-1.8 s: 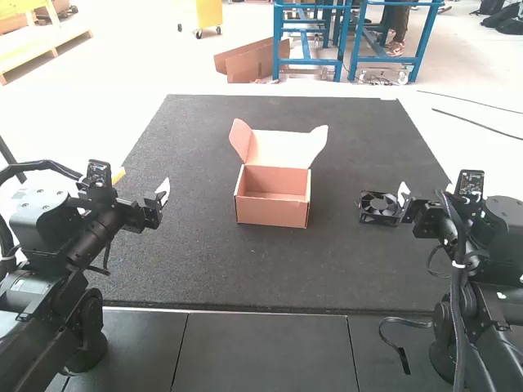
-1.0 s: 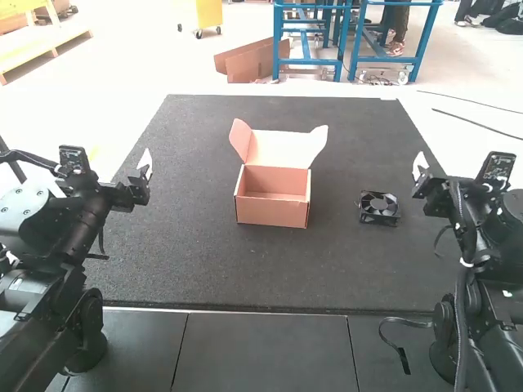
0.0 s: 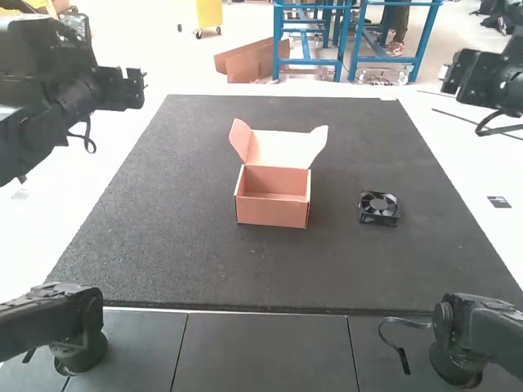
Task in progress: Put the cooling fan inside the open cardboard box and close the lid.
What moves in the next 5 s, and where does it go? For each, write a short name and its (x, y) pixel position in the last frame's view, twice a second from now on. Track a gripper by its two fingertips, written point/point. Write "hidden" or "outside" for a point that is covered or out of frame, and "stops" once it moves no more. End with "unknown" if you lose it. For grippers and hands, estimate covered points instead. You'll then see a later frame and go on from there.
black cooling fan: (379, 208) (379, 208) (379, 208) (379, 208) (379, 208) (379, 208) (379, 208) (371, 199) (361, 187) (351, 175) (319, 169)
robot's left gripper: (91, 74)/(141, 75) (148, 105)/(190, 110) (171, 122)/(211, 126) (171, 125)/(210, 128) (171, 126)/(210, 129) (171, 129)/(210, 132) (170, 131)/(209, 134) (169, 126)/(209, 128) (169, 126)/(209, 128) (170, 130)/(209, 133) (171, 130)/(210, 133)
robot's right gripper: (446, 73)/(498, 79) (418, 121)/(462, 126) (404, 170)/(443, 173) (403, 195)/(440, 199) (397, 203)/(432, 208) (394, 206)/(428, 211) (394, 212)/(422, 216) (398, 214)/(398, 214) (411, 179)/(412, 179) (390, 175)/(390, 175) (312, 173)/(312, 173)

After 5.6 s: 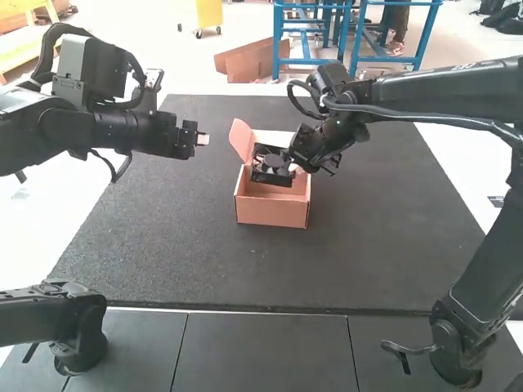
black cooling fan: (273, 165) (274, 179) (273, 190) (269, 195) stops
robot's left gripper: (166, 136)/(206, 139) (165, 144)/(205, 148) (165, 146)/(204, 150) (167, 137)/(206, 140) (178, 142)/(216, 142) (176, 143)/(213, 140) (174, 139)/(209, 136) (178, 134)/(211, 130) (196, 130)/(228, 126) (209, 136)/(241, 132) (209, 137)/(241, 133)
robot's right gripper: (293, 170)/(293, 170) (293, 178)/(293, 178) (290, 187)/(290, 187) (270, 160)/(295, 169) (296, 109)/(331, 110) (337, 117)/(373, 118) (323, 137)/(354, 141) (312, 124)/(341, 130) (319, 122)/(344, 130) (323, 125)/(334, 129) (324, 125)/(328, 127)

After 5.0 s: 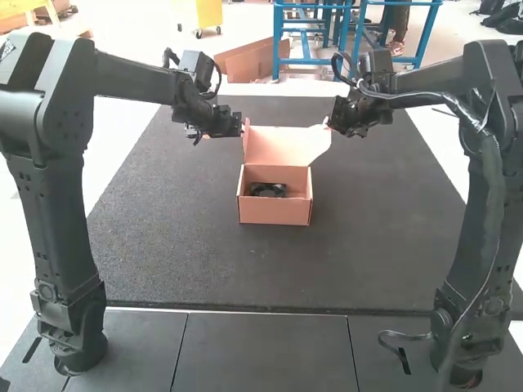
cardboard box with hinged lid: (277, 175) (276, 174) (275, 174) (275, 171) (275, 169) (275, 173) (275, 176) (275, 180) (275, 185) (275, 189) (275, 192)
robot's left gripper: (209, 137)/(241, 133) (209, 138)/(241, 134) (208, 138)/(240, 134) (207, 139)/(240, 135) (212, 143)/(245, 139) (208, 150)/(242, 147) (210, 157)/(244, 155) (203, 174)/(237, 172) (190, 148)/(225, 146) (225, 123)/(259, 123) (246, 142)/(280, 146)
robot's right gripper: (324, 125)/(328, 127) (324, 123)/(324, 123) (310, 124)/(310, 124) (306, 129)/(306, 129) (304, 140)/(304, 140) (305, 155)/(305, 155) (303, 169)/(303, 169) (311, 189)/(311, 189) (298, 160)/(330, 161) (318, 136)/(353, 135) (327, 140)/(363, 139)

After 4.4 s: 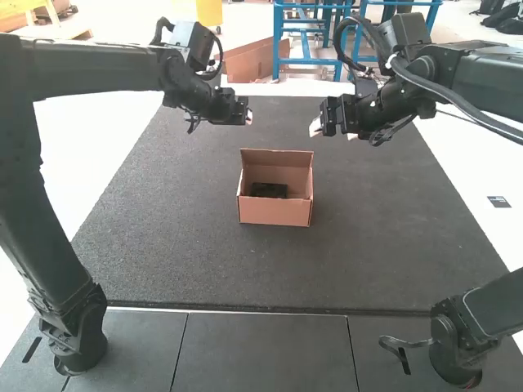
robot's left gripper: (214, 121)/(248, 120) (246, 138)/(280, 141) (259, 159)/(291, 167) (262, 180)/(294, 190) (257, 181)/(288, 191) (213, 106)/(249, 107) (171, 90)/(209, 87) (154, 103)/(192, 101) (136, 115)/(175, 114) (116, 143)/(158, 142) (108, 136)/(153, 141)
robot's right gripper: (314, 134)/(349, 134) (325, 138)/(361, 138) (332, 144)/(368, 145) (334, 149)/(370, 150) (334, 149)/(370, 150) (342, 106)/(380, 109) (374, 85)/(412, 90) (403, 94)/(440, 105) (405, 117)/(443, 126) (403, 147)/(443, 153) (394, 161)/(435, 163)

